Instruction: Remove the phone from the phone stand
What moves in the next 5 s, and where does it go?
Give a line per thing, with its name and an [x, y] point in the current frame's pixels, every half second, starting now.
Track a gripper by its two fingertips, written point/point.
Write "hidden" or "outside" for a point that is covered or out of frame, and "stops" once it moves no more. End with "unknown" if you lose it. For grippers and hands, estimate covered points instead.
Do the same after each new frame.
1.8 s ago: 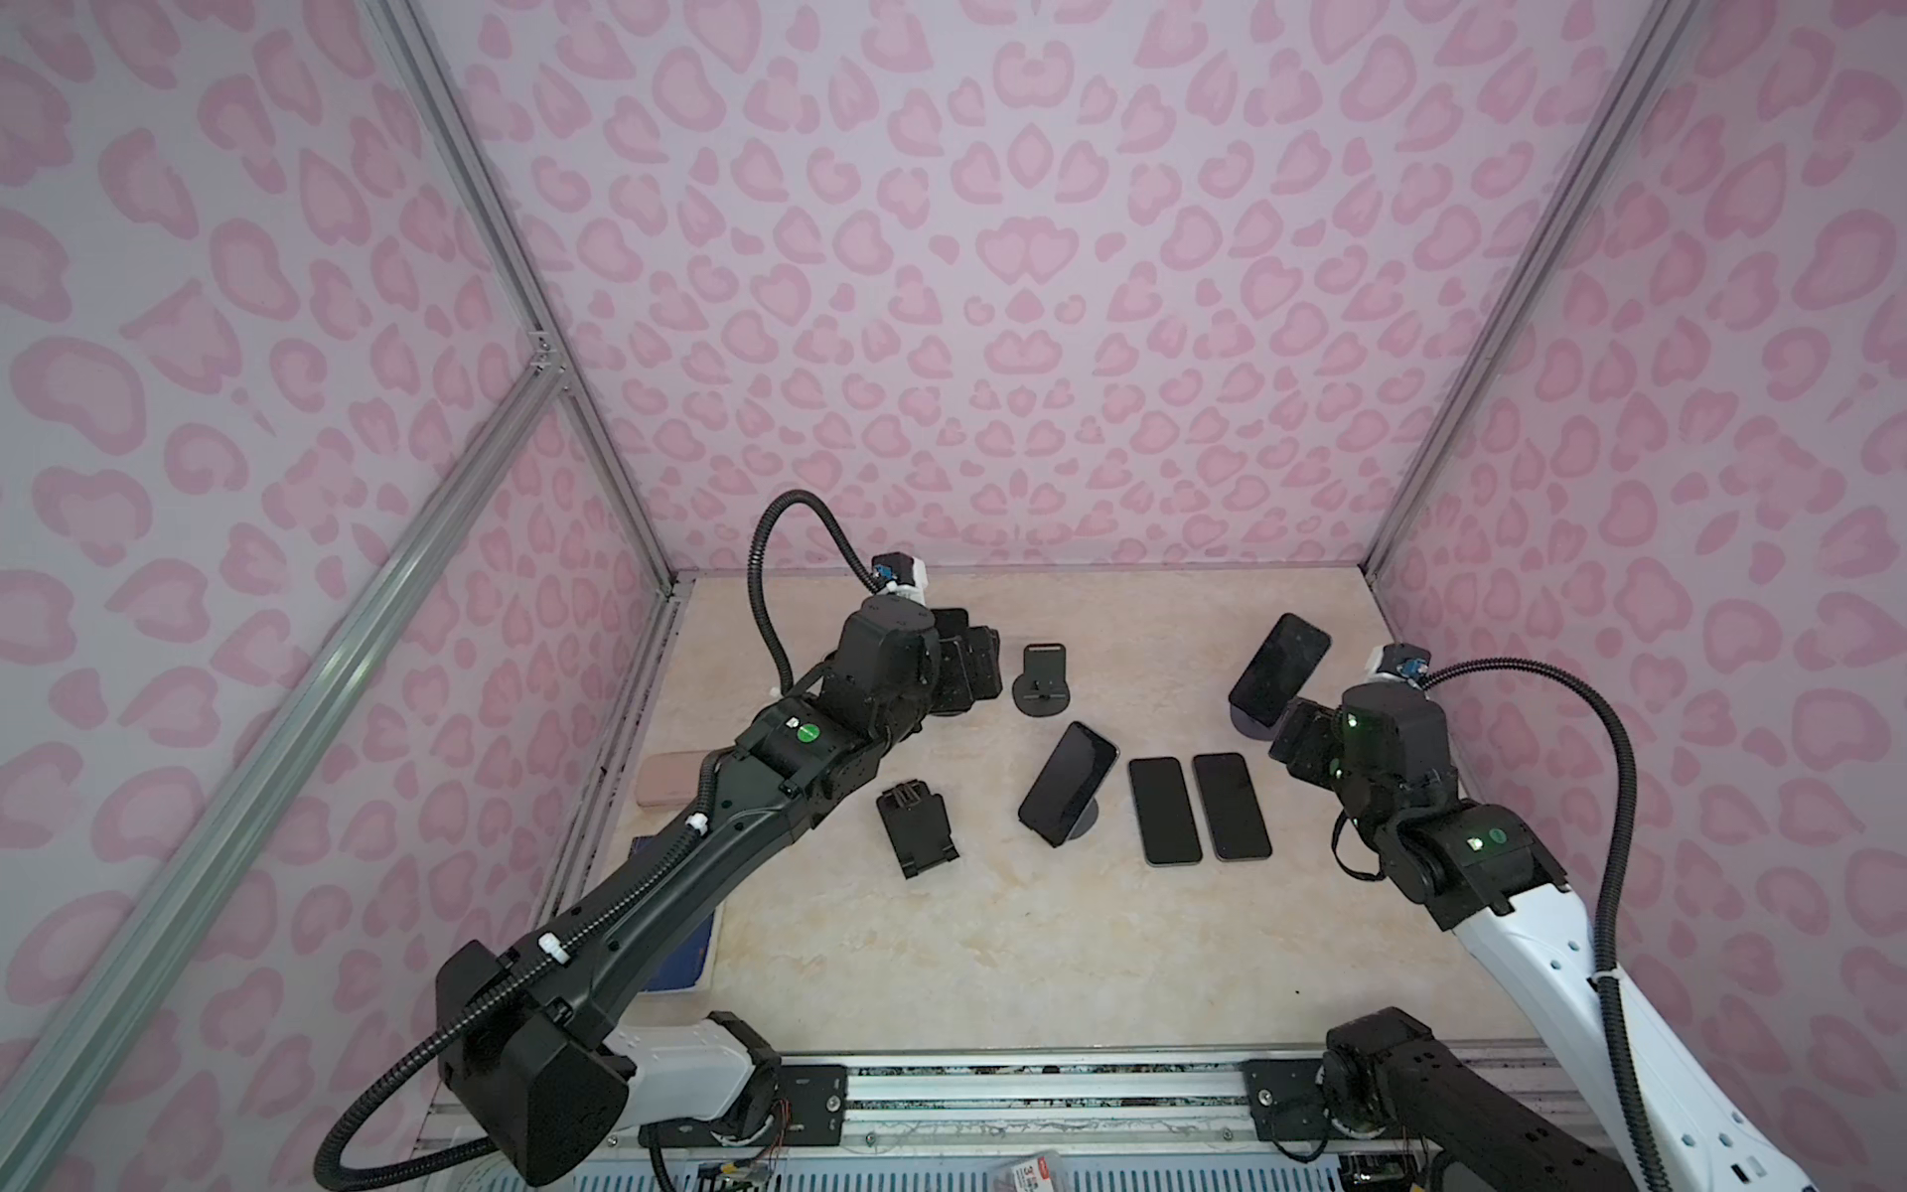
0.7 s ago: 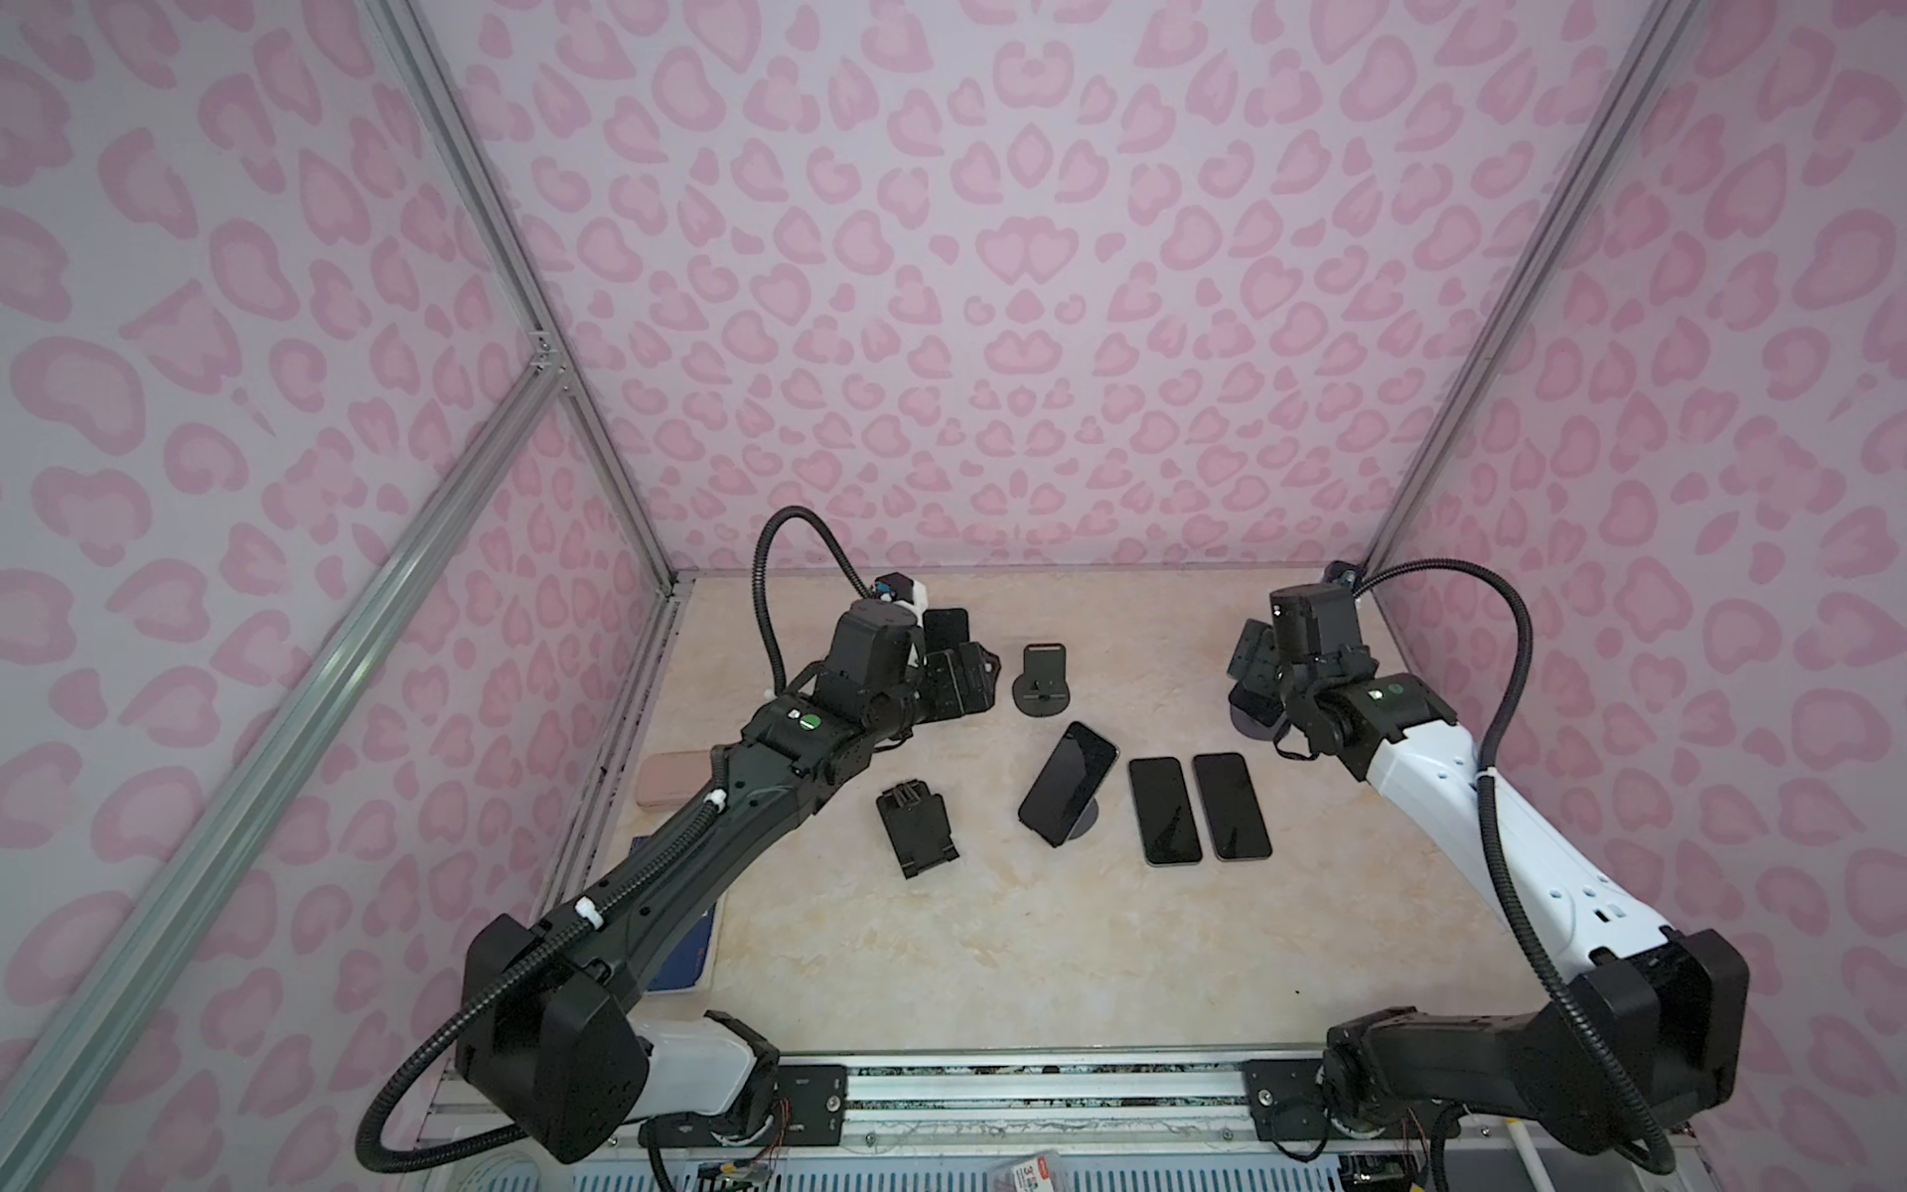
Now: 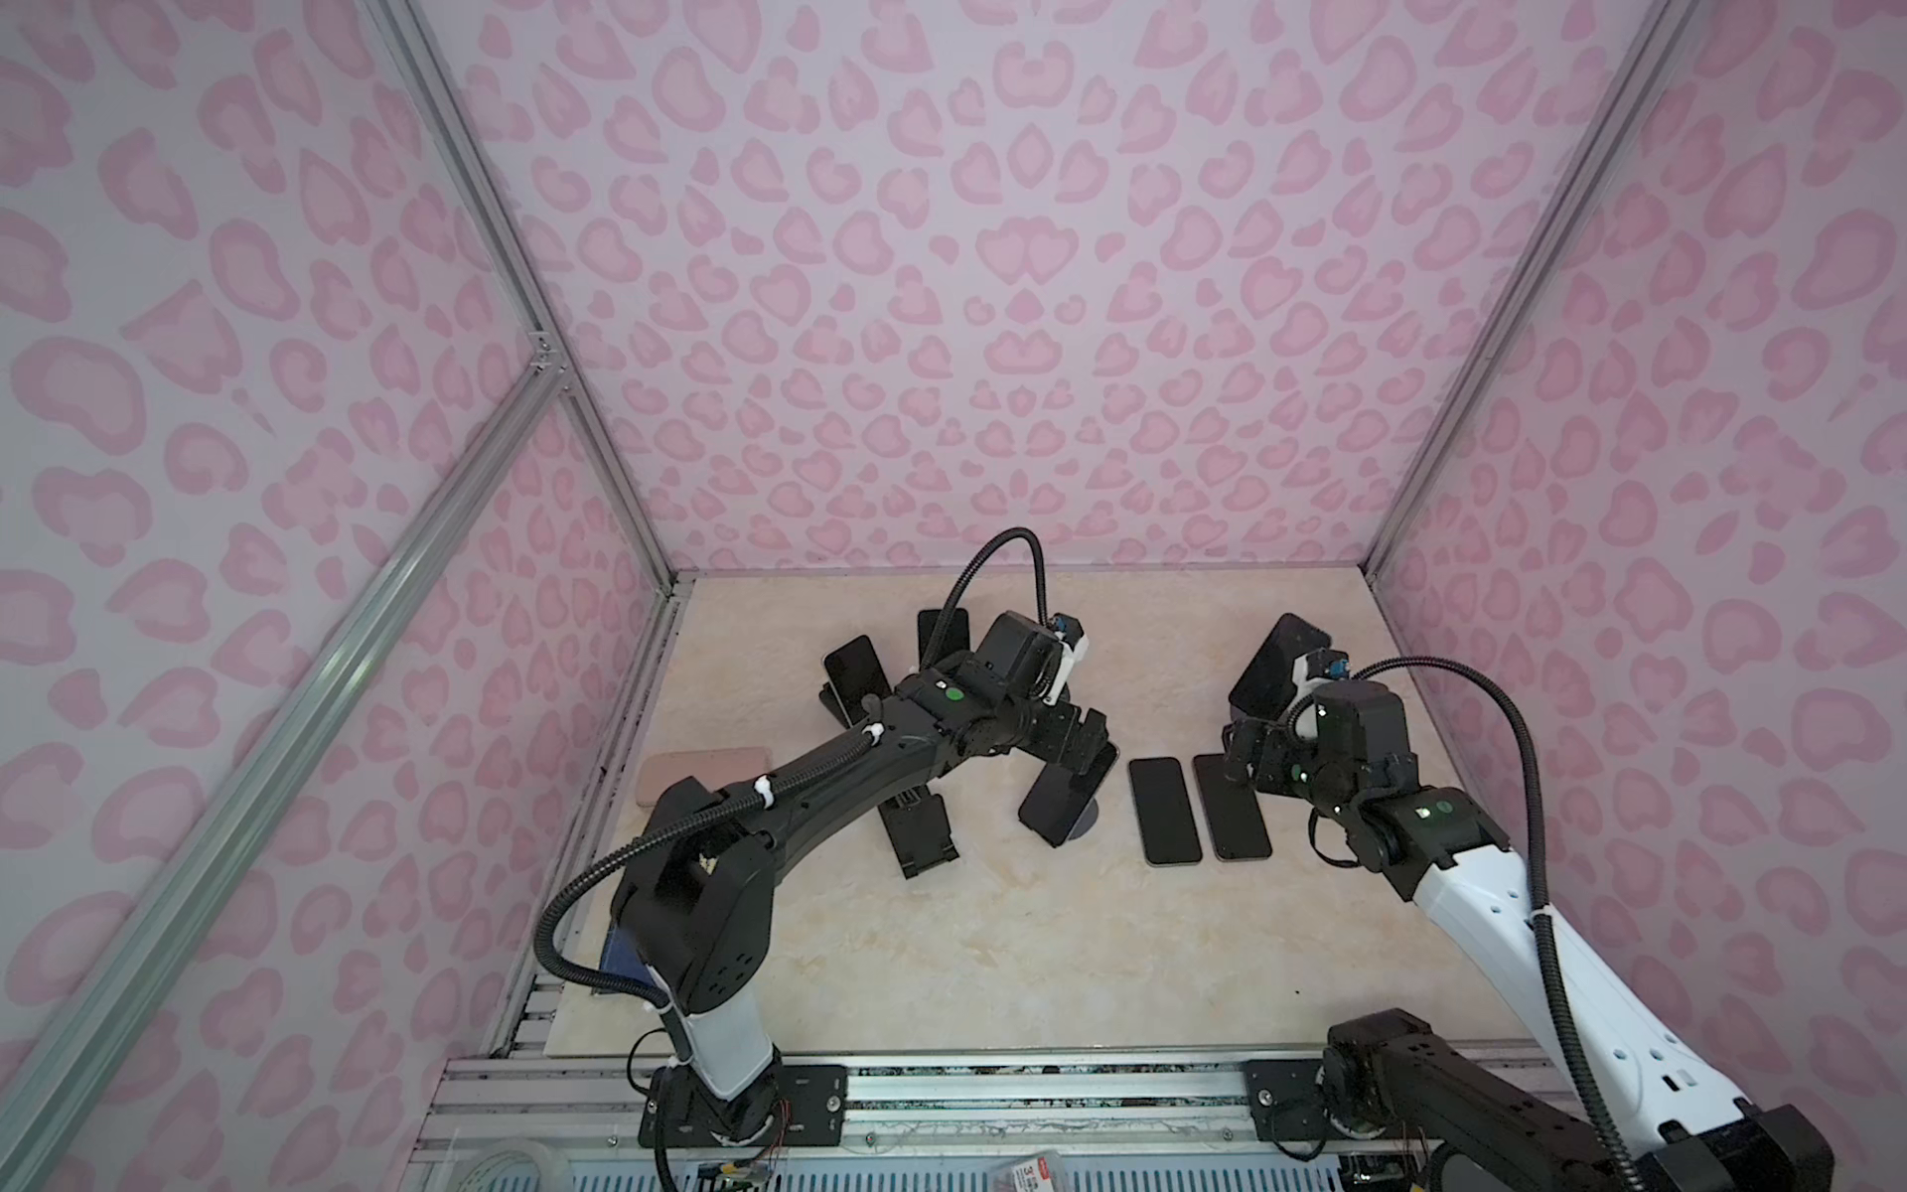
black smartphone: [1067, 781] [1067, 781] [1068, 782] [1070, 784] [1073, 786] [1071, 787] [1067, 784] [1063, 780] [1048, 814] [1017, 874] [1001, 913]
robot's left gripper: [1041, 710]/[1107, 740] [1052, 725]/[1113, 764] [1060, 735]/[1119, 773] [1060, 735]/[1117, 770] [1063, 738]/[1117, 772] [1062, 737]/[1112, 766] [1058, 736]/[1107, 764] [1055, 722]/[1107, 748] [1045, 760]/[1102, 781] [987, 837]/[1047, 846] [974, 869]/[1034, 872]

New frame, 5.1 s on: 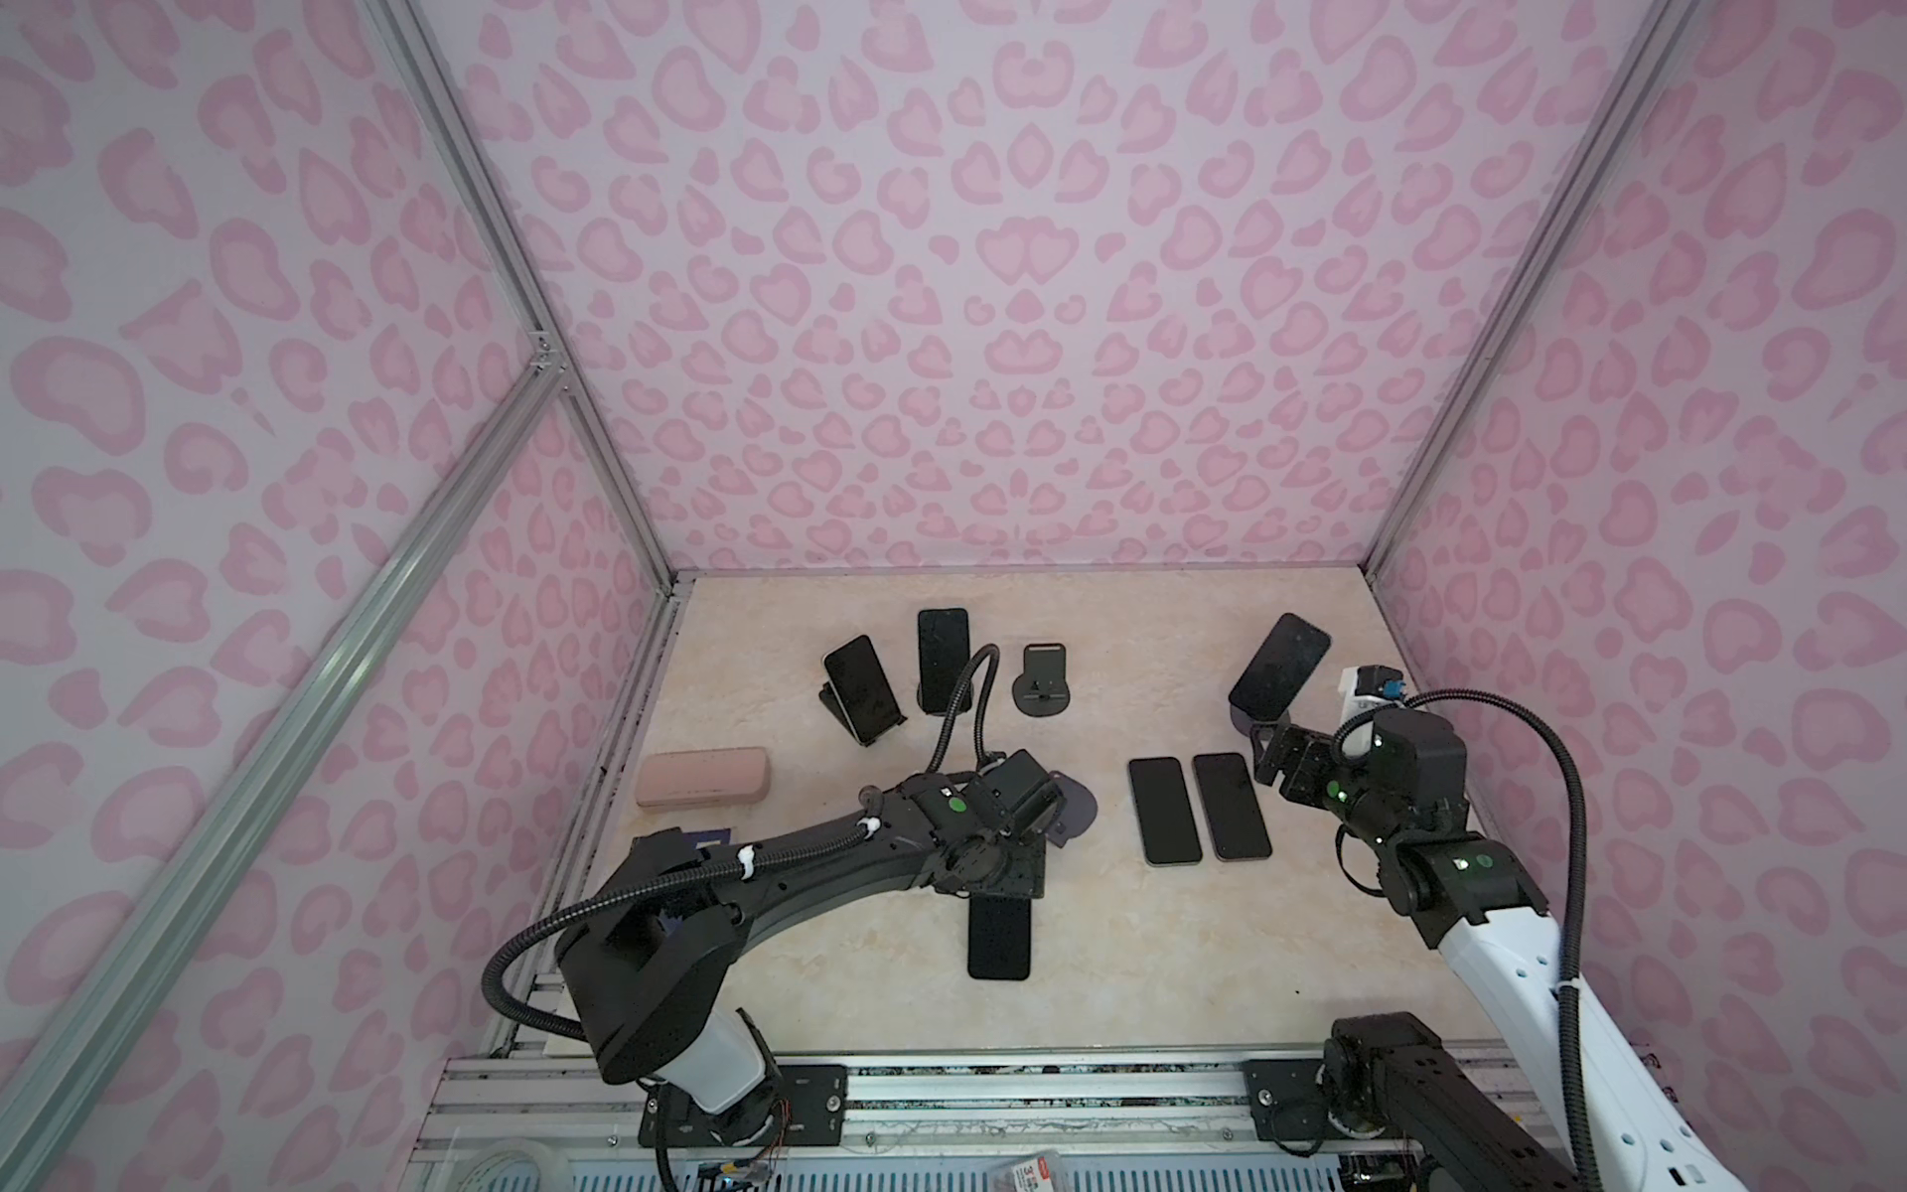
purple-grey phone stand: [1067, 805] [1067, 805] [1067, 805] [1067, 805] hidden hidden hidden [1068, 814] [1073, 813] [1076, 811] [1129, 682]
robot's left gripper: [974, 872]/[1034, 874] [971, 887]/[1030, 889] [972, 895]/[1029, 897] [971, 887]/[1039, 885] [920, 759]/[1004, 757] [857, 785]/[939, 779] [862, 790]/[944, 788] [869, 779]/[952, 781] [879, 779]/[961, 777] [878, 783]/[957, 777] [875, 795]/[953, 785]
robot's right gripper: [1254, 727]/[1321, 746] [1269, 724]/[1335, 745] [1264, 727]/[1330, 748] [1185, 751]/[1252, 761] [1078, 752]/[1152, 767] [1020, 753]/[1094, 770] [1047, 781]/[1115, 790] [1061, 812]/[1127, 809] [1049, 805]/[1109, 799] [1066, 799]/[1109, 797] [1118, 680]/[1159, 682]

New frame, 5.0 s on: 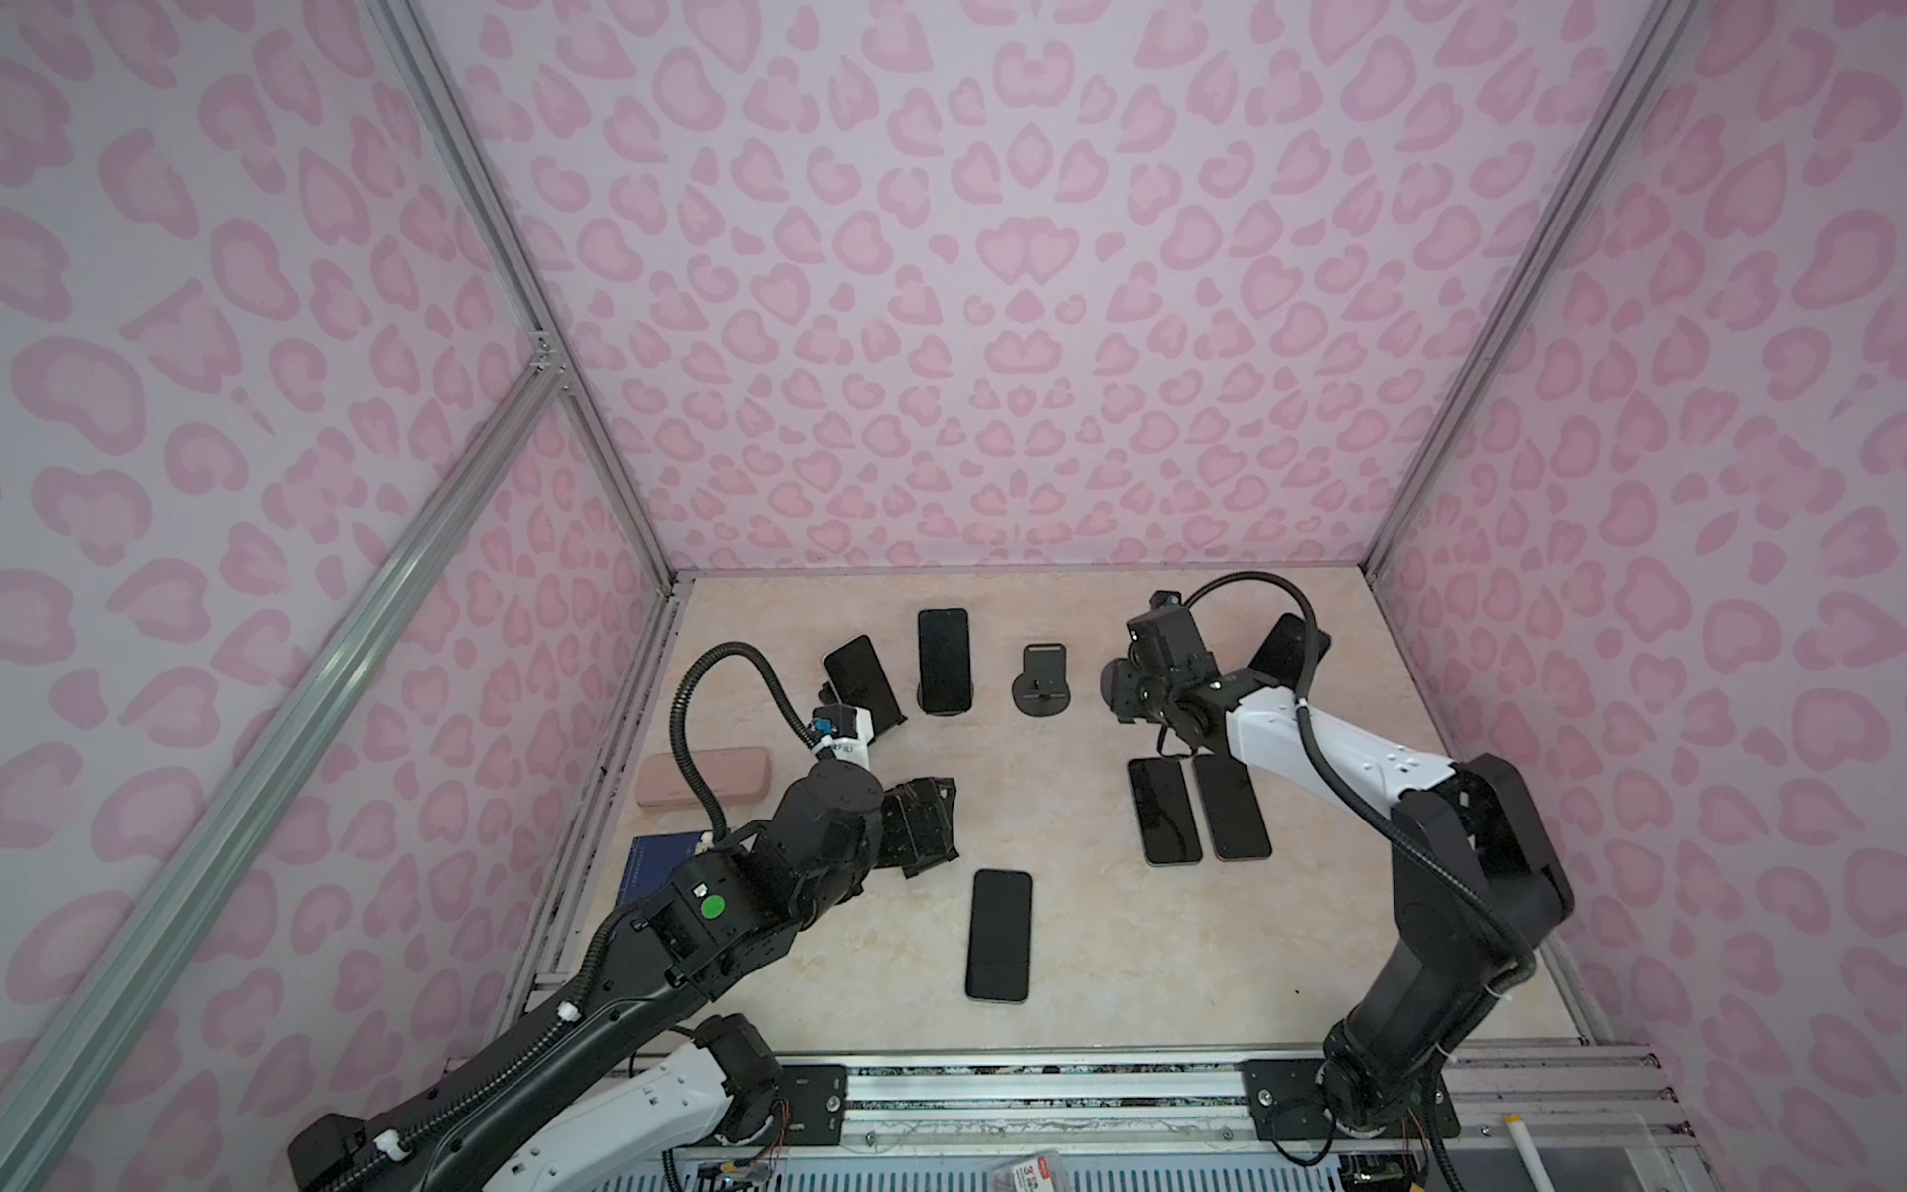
robot's left gripper: [875, 795]/[953, 785] [847, 786]/[929, 774] [869, 751]/[953, 741] [847, 785]/[926, 765] [806, 783]/[887, 758] [784, 761]/[867, 738] stops
robot's right gripper: [1118, 680]/[1159, 682] [1086, 654]/[1123, 653] [1085, 653]/[1137, 654] [1105, 668]/[1162, 668] [1027, 670]/[1097, 662] [926, 614]/[996, 611] [909, 621]/[977, 617] [909, 626]/[976, 624] [911, 640]/[978, 640] stops

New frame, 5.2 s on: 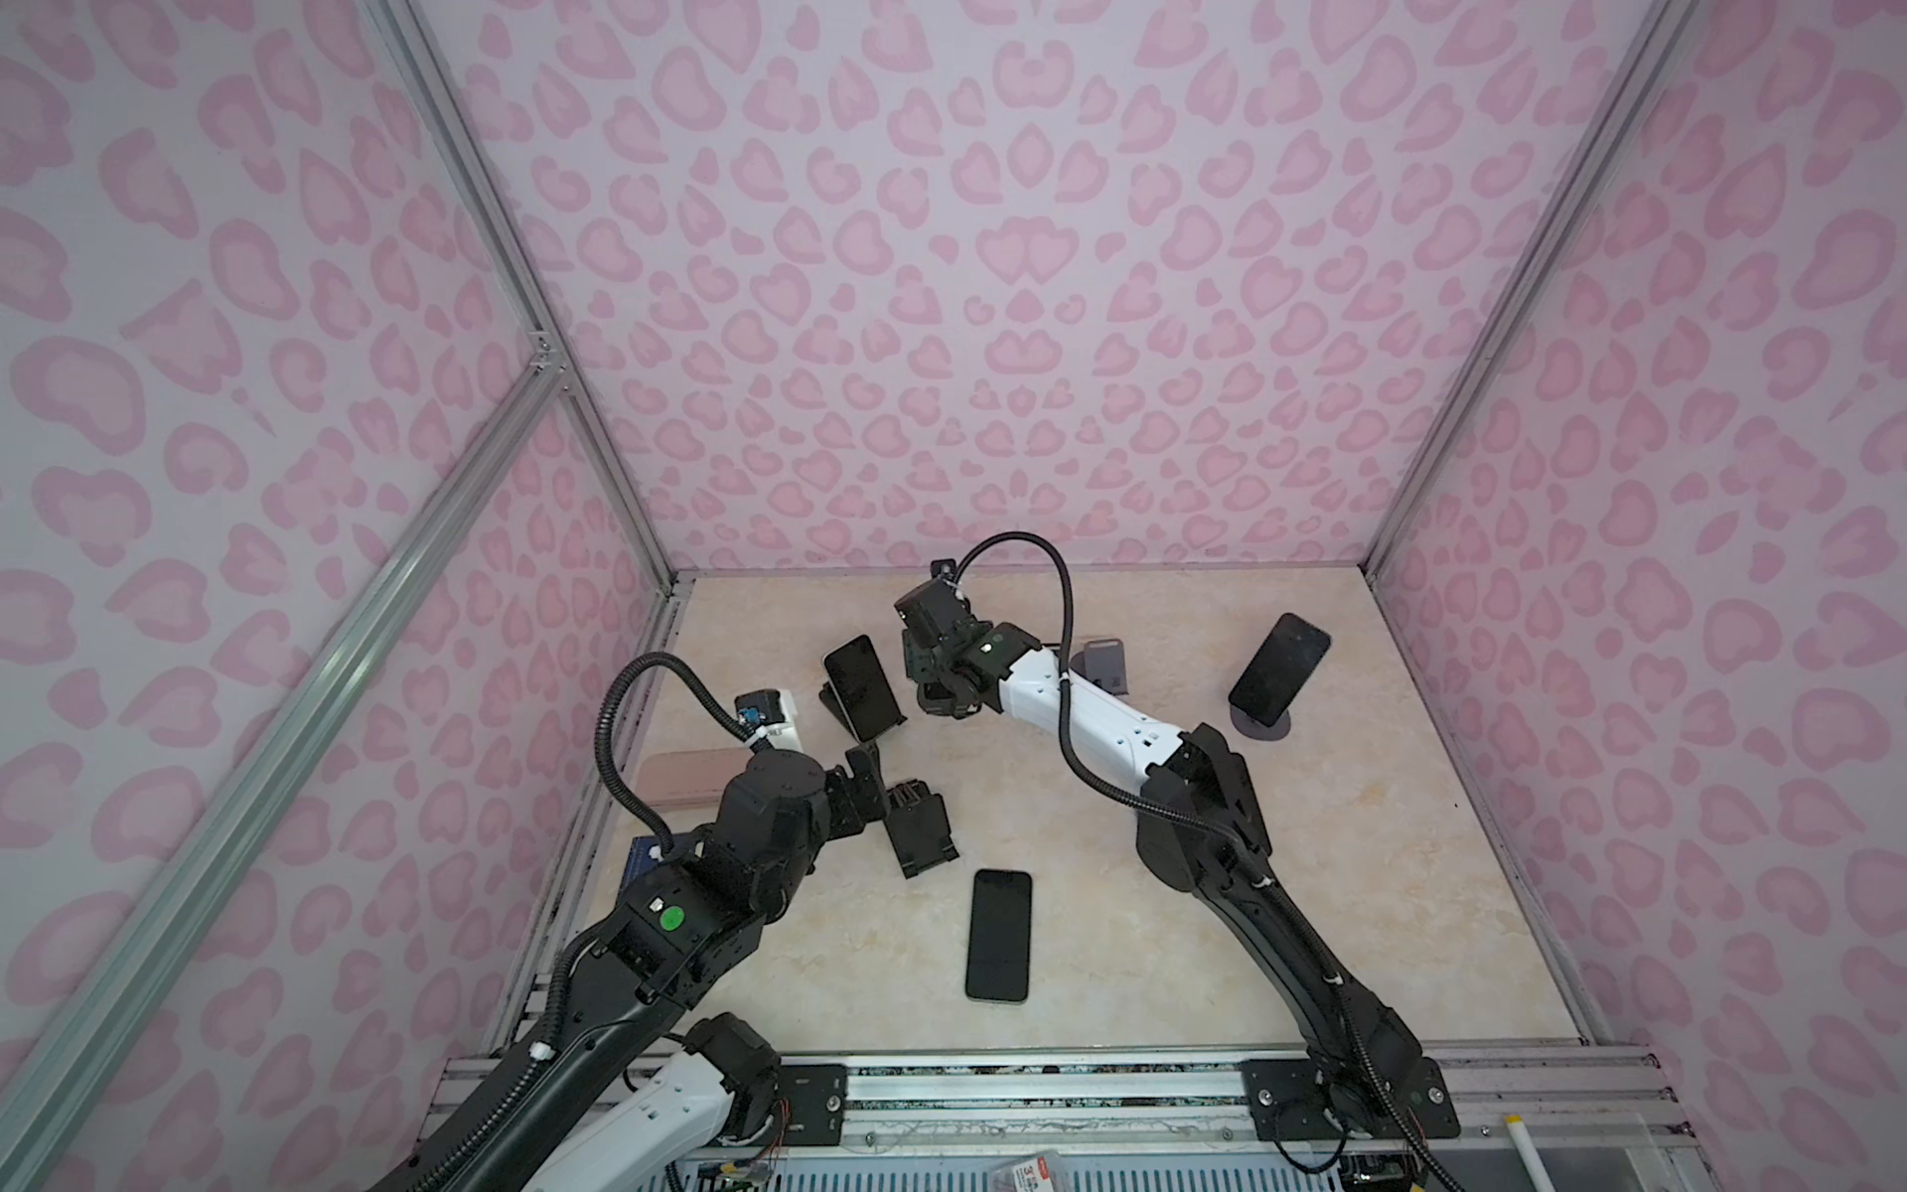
black smartphone: [942, 650] [942, 647] [971, 659] [1059, 720] [1098, 781] [1093, 811] stops
robot's left gripper: [794, 765]/[874, 746] [794, 762]/[875, 743] [812, 761]/[890, 744] [849, 773]/[921, 758] [877, 776]/[946, 761] [875, 773]/[943, 757] [872, 775]/[942, 758] [872, 772]/[942, 755] [877, 769]/[946, 751] [868, 775]/[937, 755] [863, 775]/[933, 756]
robot's right gripper: [916, 644]/[966, 638] [917, 637]/[968, 629] [947, 648]/[1001, 639] [1037, 713]/[1094, 704] [1068, 769]/[1126, 762] [1060, 800]/[1116, 794] [1060, 815]/[1113, 809] stops

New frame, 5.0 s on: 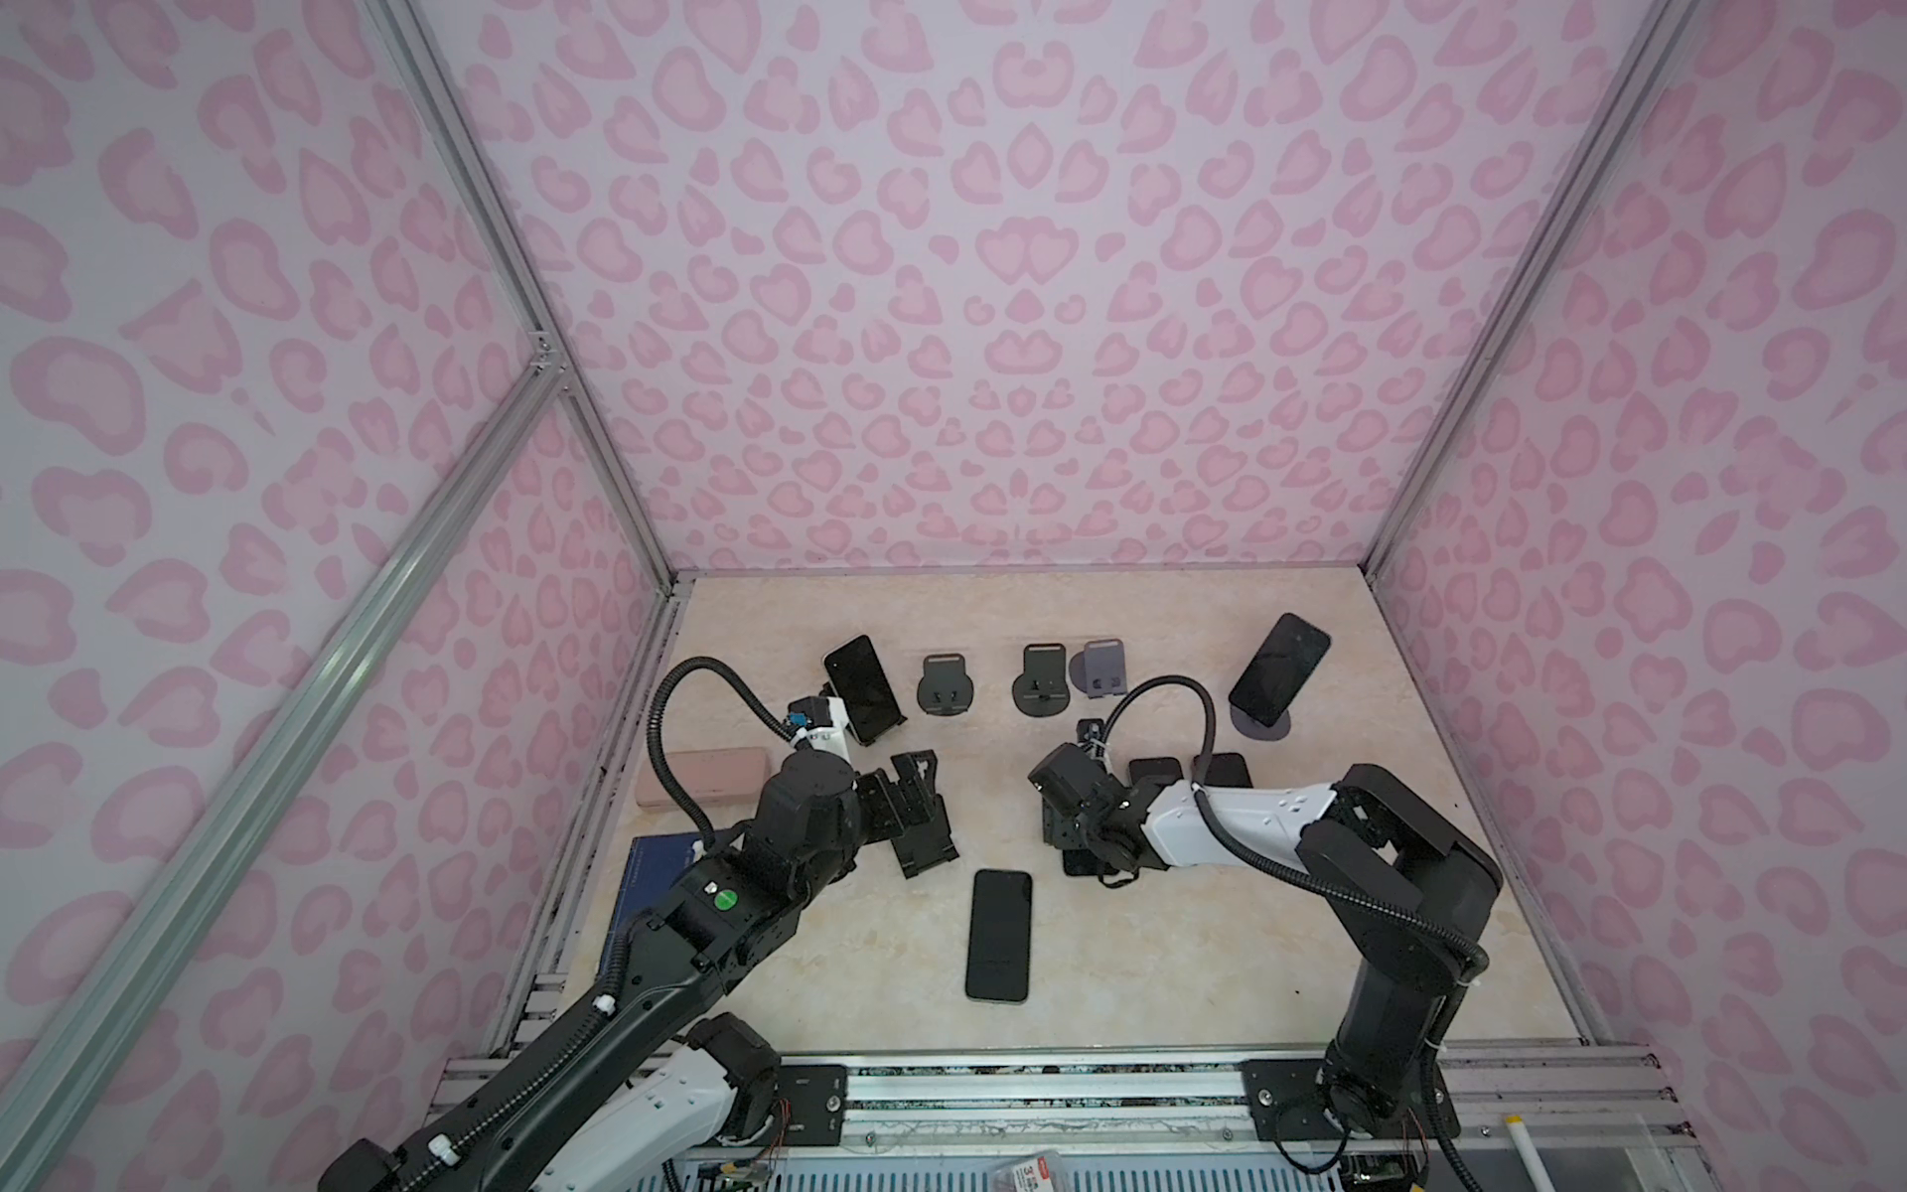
robot's left gripper: [863, 775]/[933, 756] [861, 780]/[931, 761] [858, 764]/[931, 744] [852, 756]/[922, 733] [828, 712]/[907, 681] [828, 687]/[906, 660] [834, 658]/[916, 639] [827, 717]/[902, 691] stops
robot's right gripper: [1059, 816]/[1115, 814] [1062, 815]/[1119, 813] [1070, 794]/[1140, 786] [1112, 803]/[1184, 795] [1158, 771]/[1237, 767] [1167, 770]/[1243, 769] [1220, 713]/[1298, 730] [1226, 683]/[1303, 707] [1274, 678]/[1347, 714] [1250, 722]/[1315, 752] [1252, 724]/[1315, 750]

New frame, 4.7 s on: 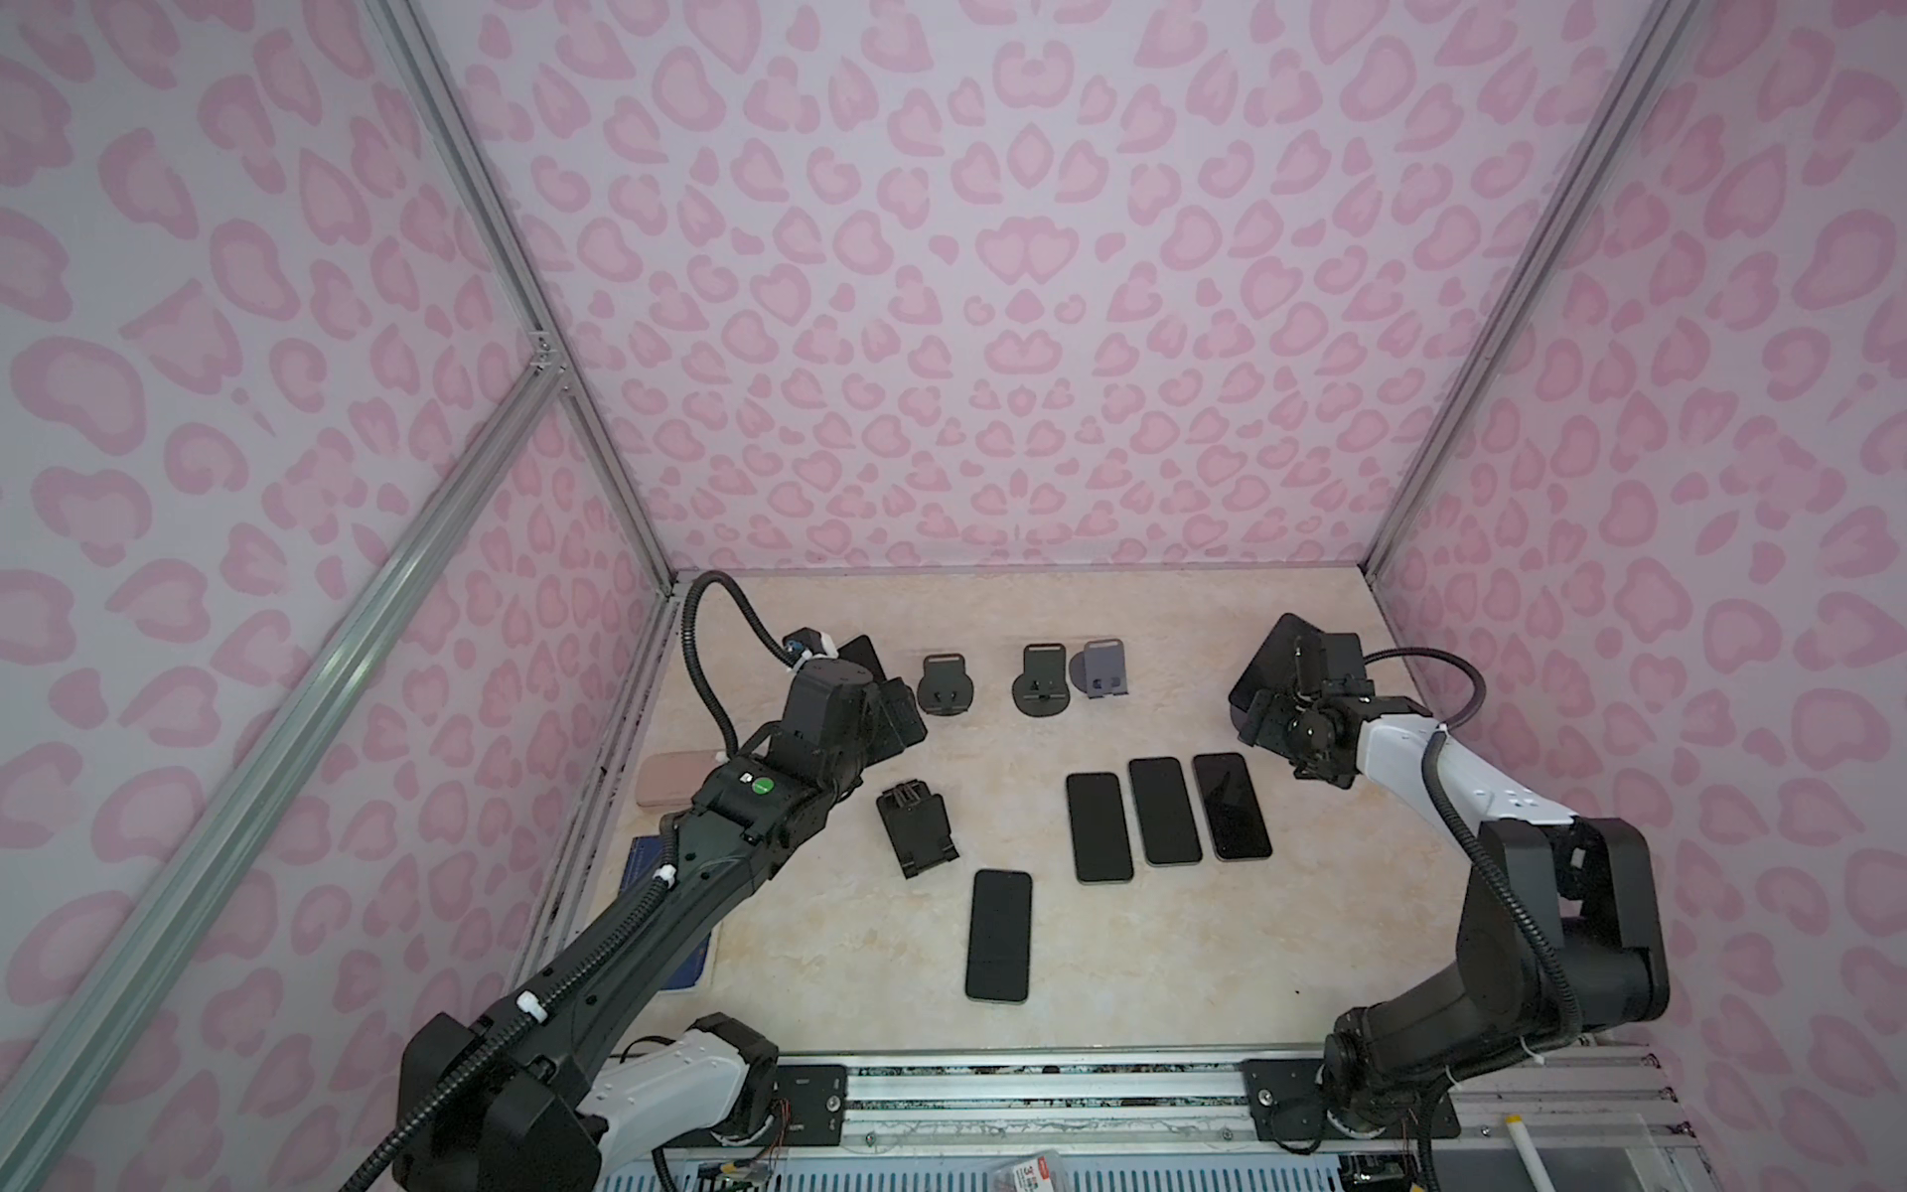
robot's right gripper: [1252, 728]/[1316, 758] [1249, 728]/[1313, 754] [1249, 722]/[1313, 747] [1251, 724]/[1315, 747] [1254, 727]/[1318, 749] [1262, 731]/[1326, 755] [1269, 732]/[1334, 756] [1277, 732]/[1342, 757] [1269, 694]/[1345, 720] [1260, 606]/[1332, 633] [1260, 614]/[1332, 637]

